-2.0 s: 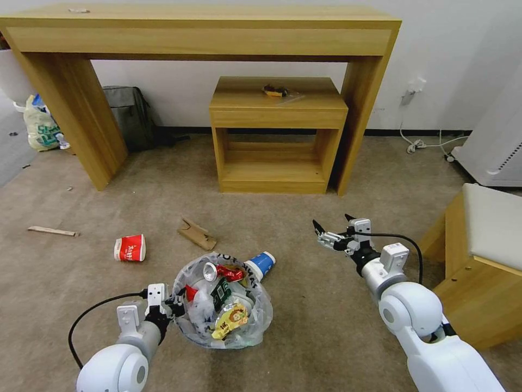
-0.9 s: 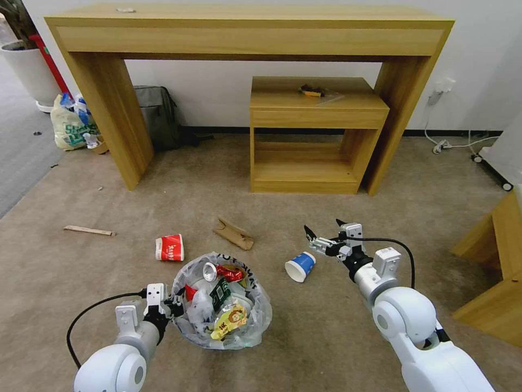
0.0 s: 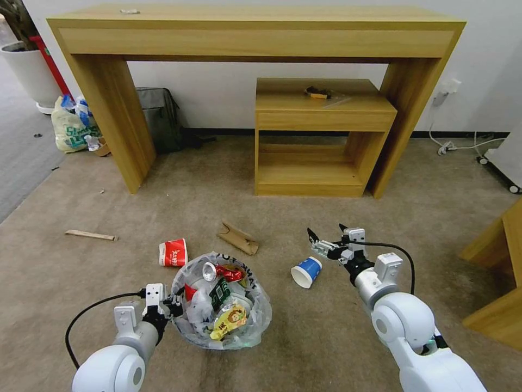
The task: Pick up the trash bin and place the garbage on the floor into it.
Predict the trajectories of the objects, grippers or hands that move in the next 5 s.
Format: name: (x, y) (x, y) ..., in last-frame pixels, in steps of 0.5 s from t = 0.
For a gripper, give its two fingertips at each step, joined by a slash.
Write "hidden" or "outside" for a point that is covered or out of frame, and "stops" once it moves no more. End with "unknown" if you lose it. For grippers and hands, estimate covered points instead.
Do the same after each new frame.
blue paper cup: (307, 273) (308, 278) (308, 281) (308, 281) (308, 281) (308, 280) (314, 278) (324, 245) (296, 226) (262, 239) (240, 257)
robot's right gripper: (341, 225)/(309, 230) (341, 230)/(310, 234) (351, 264)/(322, 272) (329, 274)/(307, 288) (327, 279)/(305, 292) (321, 281)/(311, 287) (321, 281)/(321, 281) (337, 248)/(337, 248) (302, 217)/(302, 217) (255, 246)/(254, 247) (227, 263)/(224, 268)

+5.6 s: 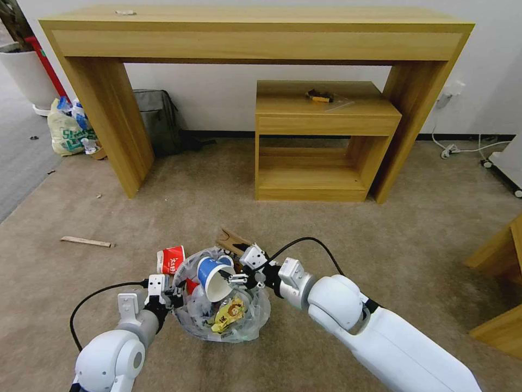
brown cardboard piece: (238, 246) (238, 246) (238, 246) (241, 246) (258, 246) (275, 246) (291, 246) (306, 246) (313, 251) (312, 257) (313, 258)
red paper cup: (171, 261) (171, 261) (171, 261) (171, 261) hidden hidden hidden (247, 262) (253, 266) (252, 273) (252, 274)
robot's left gripper: (185, 283)/(185, 283) (183, 281)/(183, 281) (176, 279)/(176, 279) stops
robot's right gripper: (236, 245)/(218, 270) (250, 230)/(225, 260) (298, 207)/(268, 221) (322, 203)/(289, 212) (320, 205)/(288, 214) (320, 208)/(288, 218) (321, 210)/(289, 219) (320, 212)/(288, 220) (319, 215)/(288, 222) (320, 219)/(289, 226) (353, 231)/(328, 239)

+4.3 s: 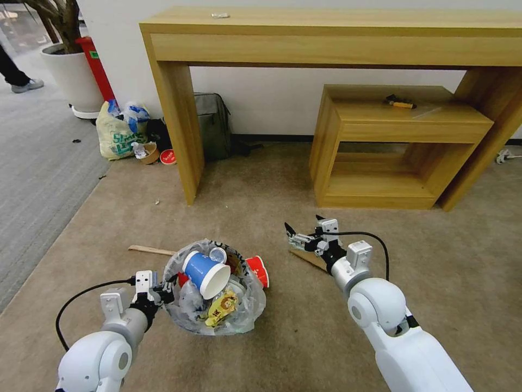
blue paper cup: (206, 274) (206, 274) (206, 275) (206, 276) (207, 277) (209, 277) (210, 278) (212, 279) (215, 280) (215, 282) (211, 285)
brown cardboard piece: (312, 256) (313, 258) (314, 259) (315, 260) (315, 260) (317, 257) (321, 253) (328, 201) (271, 198) (214, 250) (216, 273)
robot's left gripper: (176, 277)/(176, 277) (174, 277)/(175, 277) (174, 278)/(174, 278) (176, 279)/(176, 279) (176, 279)/(176, 279) (177, 280)/(177, 280) (179, 280)/(180, 280) (181, 280)/(181, 280) (184, 281)/(184, 281) stops
robot's right gripper: (317, 217)/(286, 224) (343, 224)/(314, 231) (355, 246)/(333, 256) (338, 251)/(319, 261) (330, 258)/(315, 264) (325, 260)/(321, 262) (329, 255)/(329, 255) (339, 207)/(339, 207) (274, 206)/(274, 206) (228, 257)/(228, 257) (229, 279)/(229, 279)

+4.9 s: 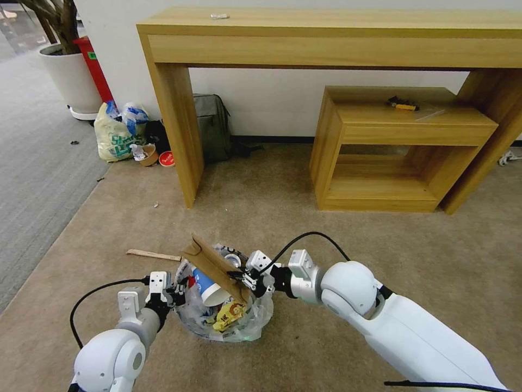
trash bin with plastic liner: (223, 293) (223, 292) (224, 292) (222, 291) (216, 289) (211, 288) (206, 287) stops
blue paper cup: (211, 285) (211, 286) (211, 287) (210, 287) (204, 285) (199, 285) (194, 285) stops
brown cardboard piece: (216, 271) (218, 279) (217, 275) (216, 273) (212, 271) (207, 270) (202, 269) stops
red paper cup: hidden hidden hidden (253, 277) (253, 277) (253, 277) (253, 277) (258, 277) (269, 278) (284, 278) (298, 278)
robot's left gripper: (187, 279)/(187, 279) (187, 277)/(187, 277) (187, 278)/(187, 278) (184, 278)/(185, 278) (179, 277)/(179, 277) (171, 278)/(171, 278) (169, 278)/(169, 278) stops
robot's right gripper: (230, 274)/(230, 274) (230, 285)/(230, 285) (233, 269)/(226, 281) (244, 240)/(224, 269) (294, 213)/(265, 230) (325, 230)/(298, 241) (328, 236)/(302, 247) (323, 236)/(298, 248) (319, 237)/(294, 250) (316, 239)/(291, 253) (337, 253)/(313, 263)

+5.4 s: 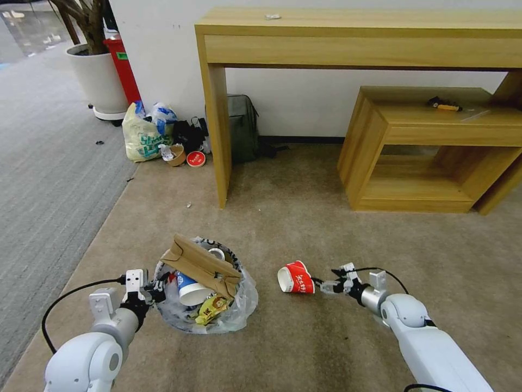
red paper cup: (296, 278) (296, 278) (294, 274) (293, 270) (299, 265) (312, 256) (314, 226) (270, 243) (227, 260) (210, 270) (210, 275)
robot's left gripper: (168, 275)/(168, 275) (170, 277)/(170, 277) (170, 278)/(170, 278) (172, 276)/(172, 276) (172, 276)/(172, 276) (173, 276)/(173, 276) (173, 276)/(174, 276) (177, 279)/(177, 279) (180, 276)/(180, 276) stops
robot's right gripper: (333, 270)/(313, 278) (324, 282)/(305, 291) (310, 275)/(291, 285) (303, 276)/(290, 282) (299, 277)/(296, 279) (307, 271)/(307, 271) (314, 228)/(313, 228) (251, 236)/(251, 236) (211, 281)/(211, 282) (212, 303)/(212, 303) (215, 304)/(214, 304)

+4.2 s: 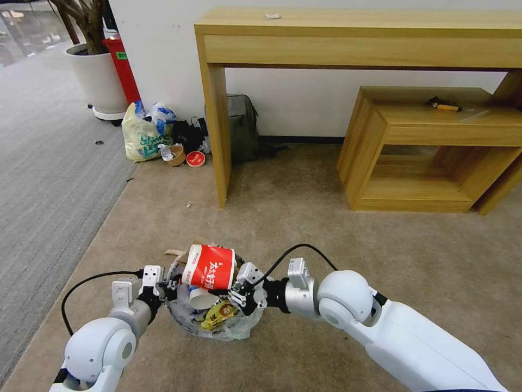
red paper cup: (210, 267) (210, 272) (210, 278) (210, 286) (211, 298) stops
robot's right gripper: (211, 291)/(211, 291) (212, 309)/(212, 309) (213, 300)/(212, 301) (217, 291)/(205, 311) (228, 276)/(208, 307) (250, 231)/(225, 256) (323, 210)/(292, 218) (347, 214)/(315, 220) (340, 220)/(307, 227) (338, 223)/(305, 231) (337, 224)/(304, 233)

